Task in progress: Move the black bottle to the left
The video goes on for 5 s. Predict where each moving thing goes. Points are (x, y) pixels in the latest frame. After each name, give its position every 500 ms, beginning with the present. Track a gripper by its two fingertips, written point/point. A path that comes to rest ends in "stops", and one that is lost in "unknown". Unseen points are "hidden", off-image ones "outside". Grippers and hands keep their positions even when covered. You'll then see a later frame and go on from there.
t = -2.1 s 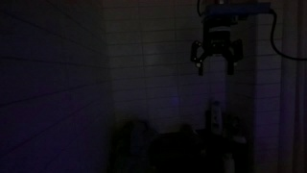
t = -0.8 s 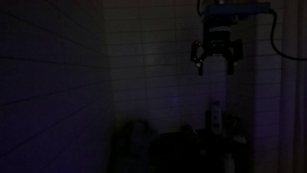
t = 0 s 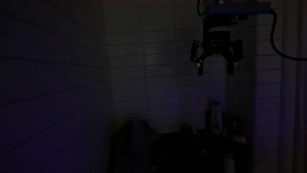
gripper: (229, 76)/(202, 76) (227, 81)/(200, 82) (231, 98)/(205, 99) (242, 107)/(217, 107) (242, 114)/(218, 114) (239, 124)/(216, 121) (241, 131)/(219, 126) (236, 132)/(216, 126) (227, 128)/(210, 123) (225, 126)/(210, 121) (224, 127)/(208, 122)

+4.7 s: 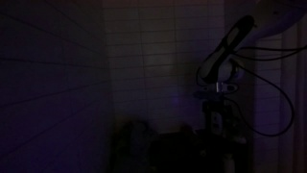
gripper: (225, 127)/(209, 122) (224, 127)/(208, 122) (224, 127)/(208, 122) (224, 127)/(208, 122) (224, 127)/(208, 122) (224, 127)/(208, 122) (223, 127)/(207, 122) (221, 128)/(206, 122) (215, 131)/(209, 128) (207, 130)/(207, 130) (205, 131)/(205, 131)

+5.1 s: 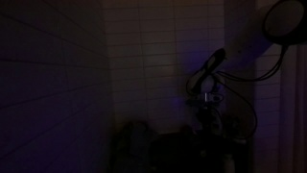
black bottle: (194, 141) (194, 141) (194, 141) (189, 142) (181, 142) (177, 143) stops
gripper: (205, 131)/(205, 131) (206, 135)/(205, 135) (204, 137)/(204, 137) (196, 139)/(196, 139) (186, 139)/(186, 139) (187, 134)/(187, 134) (196, 128)/(196, 128) (202, 131)/(202, 131) (208, 136)/(208, 136) (218, 137)/(218, 137) (226, 139)/(224, 138)

